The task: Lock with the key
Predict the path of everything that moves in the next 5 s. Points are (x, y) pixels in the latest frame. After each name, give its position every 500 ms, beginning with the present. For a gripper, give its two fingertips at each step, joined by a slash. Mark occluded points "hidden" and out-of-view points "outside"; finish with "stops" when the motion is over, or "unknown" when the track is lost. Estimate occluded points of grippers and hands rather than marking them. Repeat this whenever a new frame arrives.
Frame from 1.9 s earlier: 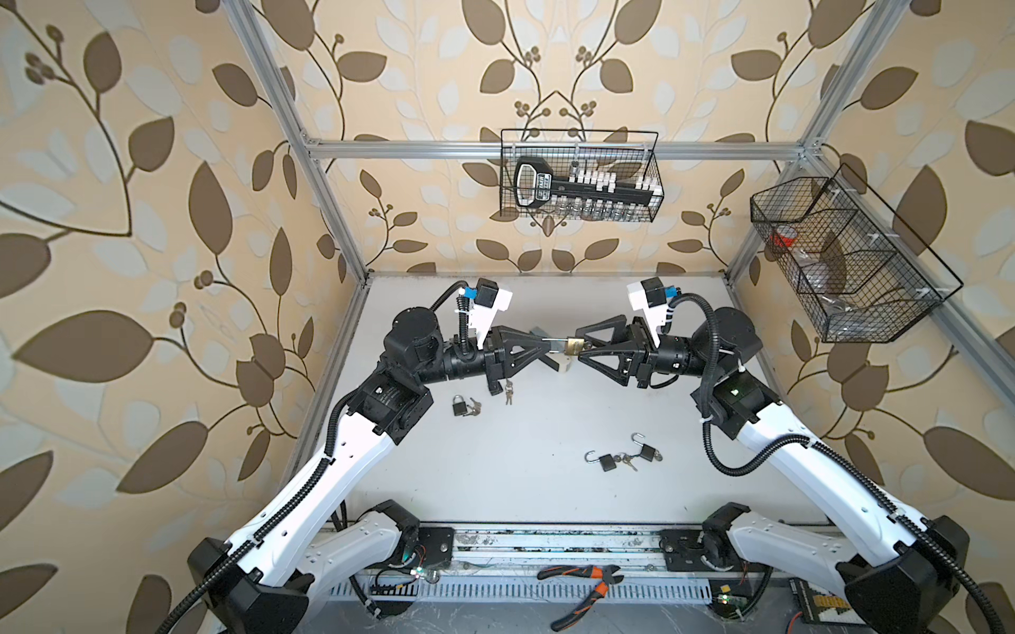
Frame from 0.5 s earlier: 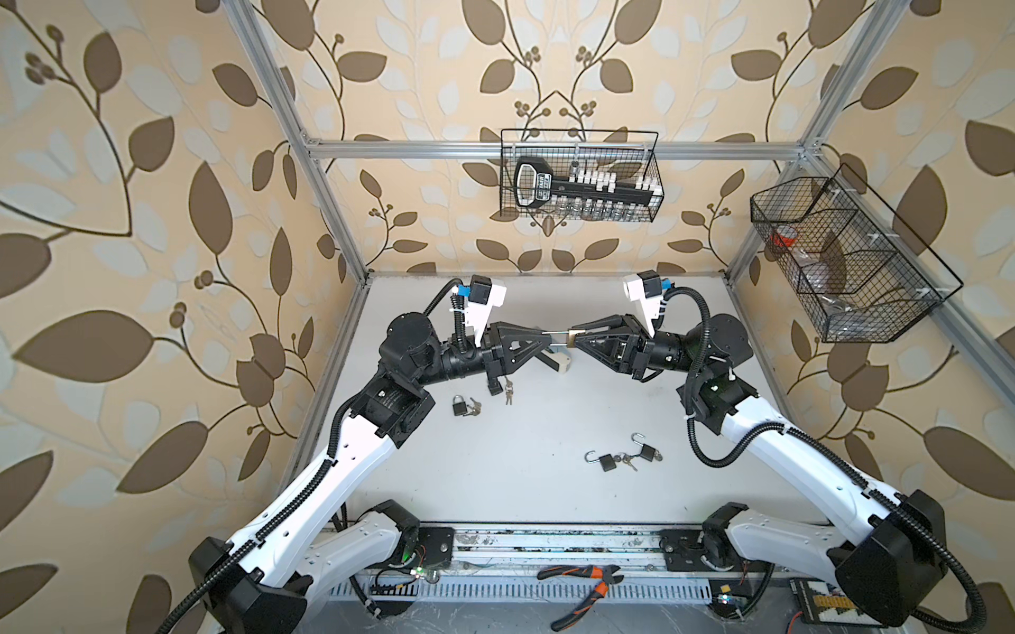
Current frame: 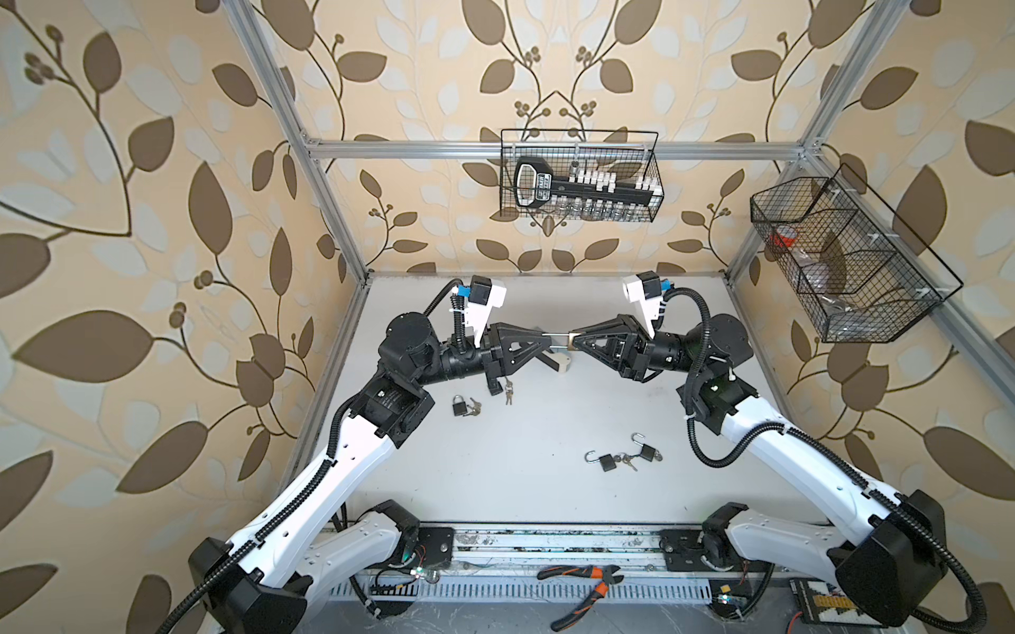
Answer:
brass padlock: (565, 339) (568, 341) (568, 341) (570, 348) (572, 352) (545, 332) (528, 351) (525, 371) stops
small silver key: (587, 339) (590, 341) (587, 340) (589, 348) (591, 352) (613, 347) (616, 347) (604, 355) (594, 364) (595, 365) hidden
robot's left gripper: (550, 339)/(550, 340) (556, 344)/(557, 345) (551, 341)/(552, 342) (550, 344)/(550, 346) (552, 346)/(553, 347) (525, 327)/(525, 327) (519, 342)/(520, 343) (522, 367)/(523, 367) (526, 367)/(527, 367) (526, 370)/(527, 371) (519, 358)/(529, 363)
robot's right gripper: (573, 339)/(572, 336) (575, 343)/(574, 340) (591, 356)/(587, 331) (596, 353)/(592, 341) (595, 351)/(594, 348) (619, 345)/(619, 345) (628, 343)/(628, 343) (597, 360)/(597, 360) stops

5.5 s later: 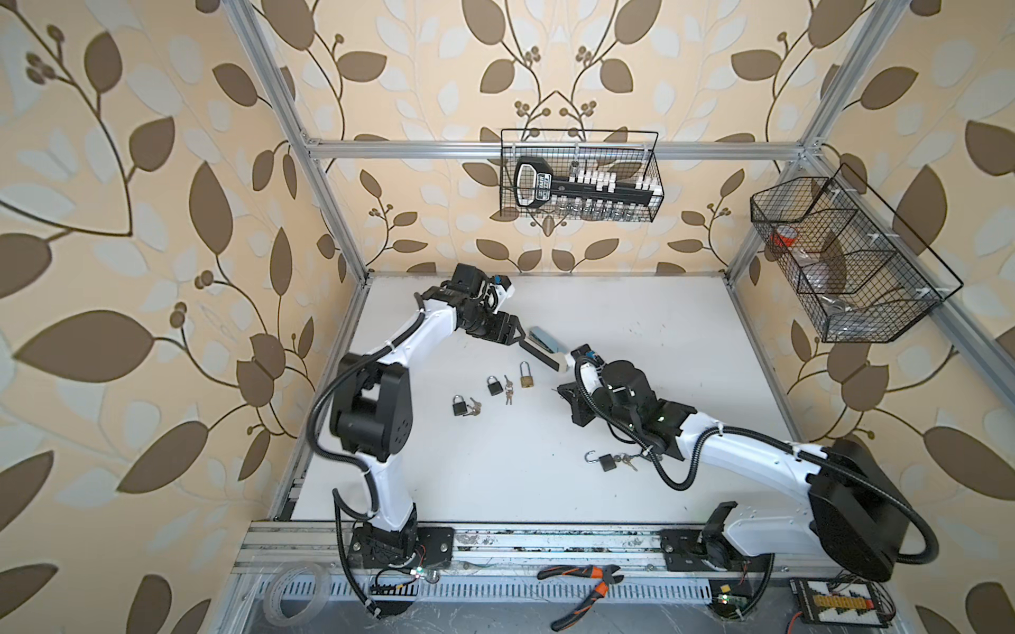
robot's left gripper: (504, 332)/(525, 337) (474, 369)/(501, 365) (468, 372)/(496, 366) (467, 375)/(498, 368) (524, 416)/(554, 426) (547, 438)/(577, 454) (544, 440)/(575, 455) (535, 429)/(567, 443) (514, 419)/(544, 423) (496, 406)/(524, 405) (488, 419)/(511, 410)
robot's right gripper: (560, 388)/(560, 388) (537, 380)/(538, 380) (540, 370)/(541, 370) (537, 371)/(544, 368) (584, 406)/(601, 403) (605, 451)/(622, 450) (606, 465)/(622, 464) (593, 467)/(608, 466) (584, 458)/(602, 450) (568, 442)/(579, 407) (598, 472)/(588, 436)

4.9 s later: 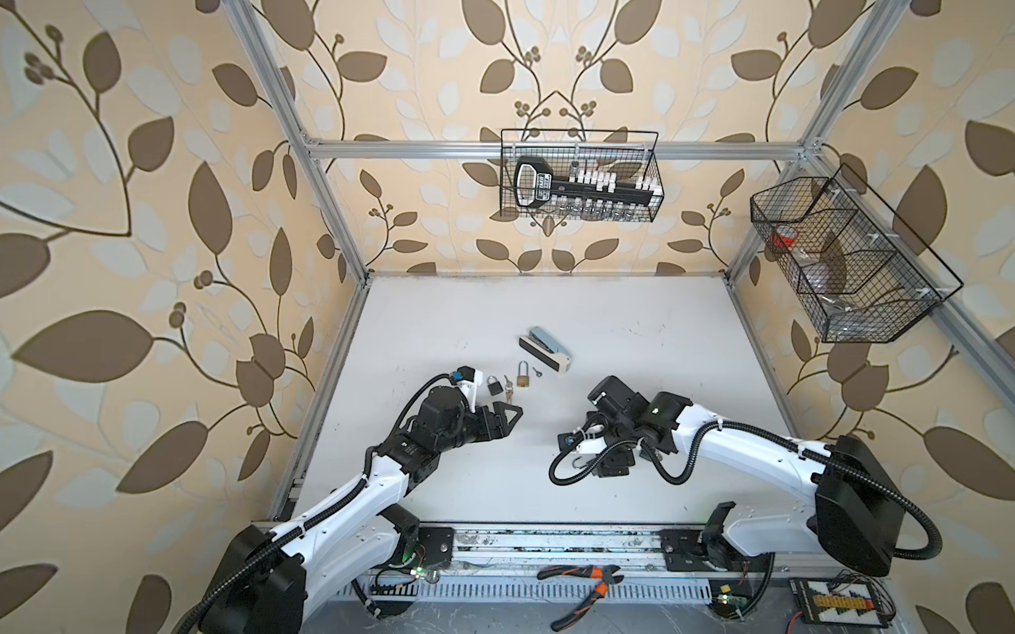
black padlock: (592, 466) (592, 466) (592, 466) (594, 467) hidden (567, 399) (581, 375) (575, 392) stops
keys on ring: hidden hidden hidden hidden hidden hidden (587, 395) (581, 415) stops
robot's left gripper: (494, 415)/(520, 410) (488, 419)/(510, 410) (487, 420)/(510, 411) (488, 421)/(511, 413) (476, 395)/(506, 387) (481, 334)/(515, 352) (536, 334)/(546, 382) (564, 366)/(561, 401) (566, 380)/(563, 401) (566, 388)/(565, 397) (568, 380)/(568, 381)
robot's right gripper: (596, 470)/(588, 433) (602, 475)/(592, 444) (602, 478)/(593, 453) (601, 478)/(594, 460) (590, 459)/(587, 447) (563, 416)/(566, 404) (579, 385)/(579, 375) (576, 406)/(574, 396) (575, 409)/(572, 398) (575, 409)/(572, 398) (576, 404)/(574, 379)

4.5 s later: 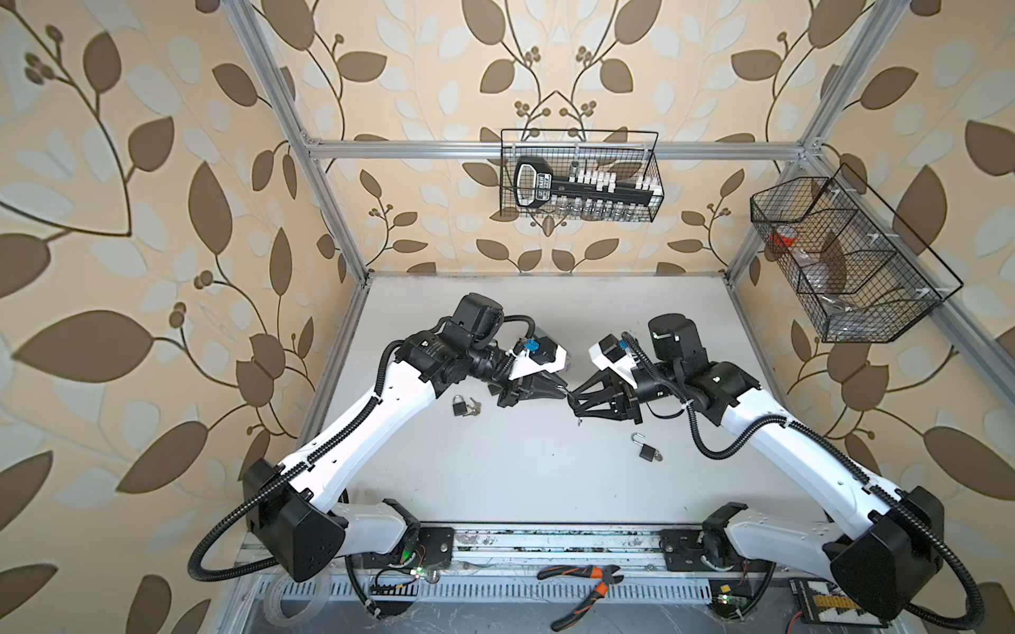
black padlock: (571, 396) (573, 390) (553, 350) (549, 331) (564, 333) (566, 333) (566, 335) (563, 341) stops
keys on ring: (579, 415) (580, 409) (566, 363) (566, 342) (581, 353) (585, 349) (588, 355) (585, 362) stops
robot's left gripper: (566, 388)/(565, 397) (568, 380)/(568, 381) (550, 343)/(551, 344) (538, 326)/(539, 327) (552, 324)/(552, 324) (553, 326)/(553, 327) (552, 326)/(552, 327) (548, 333)/(549, 334) (549, 336)/(550, 337) (555, 334)/(555, 336) (563, 341)/(569, 370)
robot's right gripper: (575, 409)/(572, 398) (576, 404)/(574, 380) (586, 359)/(605, 324) (574, 341)/(582, 318) (579, 347)/(577, 319) (570, 338)/(569, 326) (567, 340)/(566, 335) (566, 347)/(564, 343) (559, 347)/(557, 343) (564, 344)/(561, 339) (565, 352)/(563, 348)

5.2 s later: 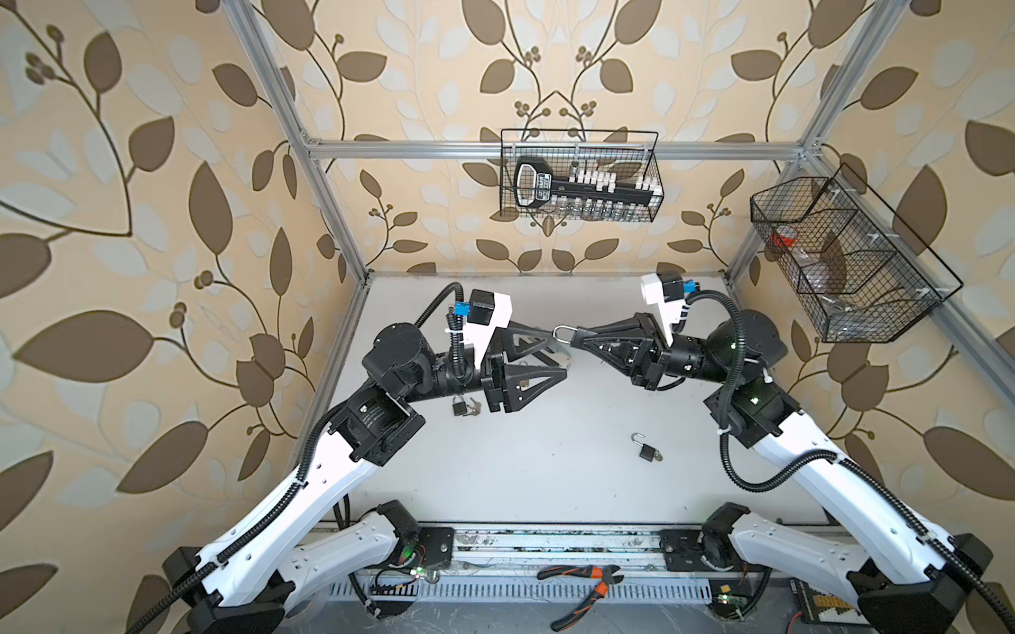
black padlock: (574, 336) (580, 349) (582, 353) stops
robot's left gripper: (556, 337)/(565, 370) (558, 334)/(567, 361) (566, 346)/(568, 357) (568, 350)/(568, 352) (568, 352)/(568, 353) (571, 343)/(572, 344) (562, 348)/(565, 357) (555, 347)/(563, 373) (564, 360)/(565, 363) stops
robot's right gripper: (583, 340)/(582, 336) (594, 350)/(593, 346) (591, 355)/(590, 351) (591, 356)/(590, 352) (587, 357)/(585, 354) (582, 361)/(581, 357) (589, 353)/(588, 349) (589, 359)/(588, 355) (584, 362)/(583, 358) stops

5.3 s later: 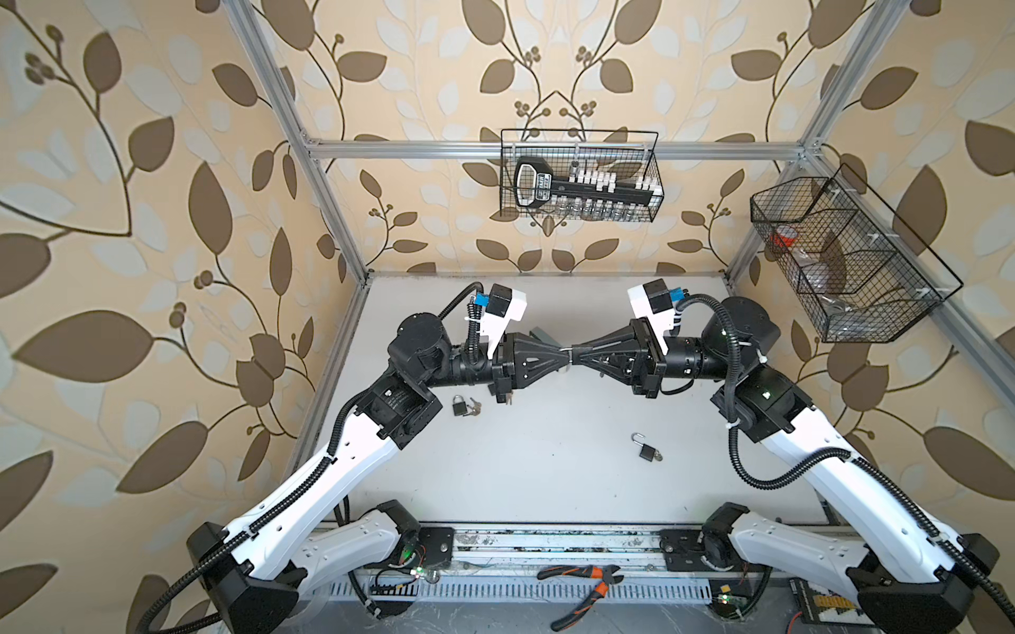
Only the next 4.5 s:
black padlock: (576, 355) (568, 353) (559, 355) (557, 360) (558, 361) (550, 360) (544, 387) (532, 434) (525, 448) (521, 447)
keys on ring: (601, 369) hidden (571, 365) (573, 373) (578, 374) (588, 373) (611, 365) (627, 362) stops
robot's left gripper: (573, 359)/(574, 361) (554, 345)/(554, 346) (545, 350)/(545, 351) (547, 357)/(547, 359) (547, 358)/(547, 359) (544, 359)/(544, 360) (534, 378)/(534, 379) (531, 435)/(531, 436) (524, 444)/(525, 445) (515, 438)/(524, 446)
robot's right gripper: (576, 358)/(575, 354) (590, 363)/(588, 335) (605, 355)/(601, 335) (585, 369)/(579, 352) (578, 361)/(577, 358) (586, 359)/(586, 359) (613, 354)/(613, 353) (636, 353)/(636, 353) stops

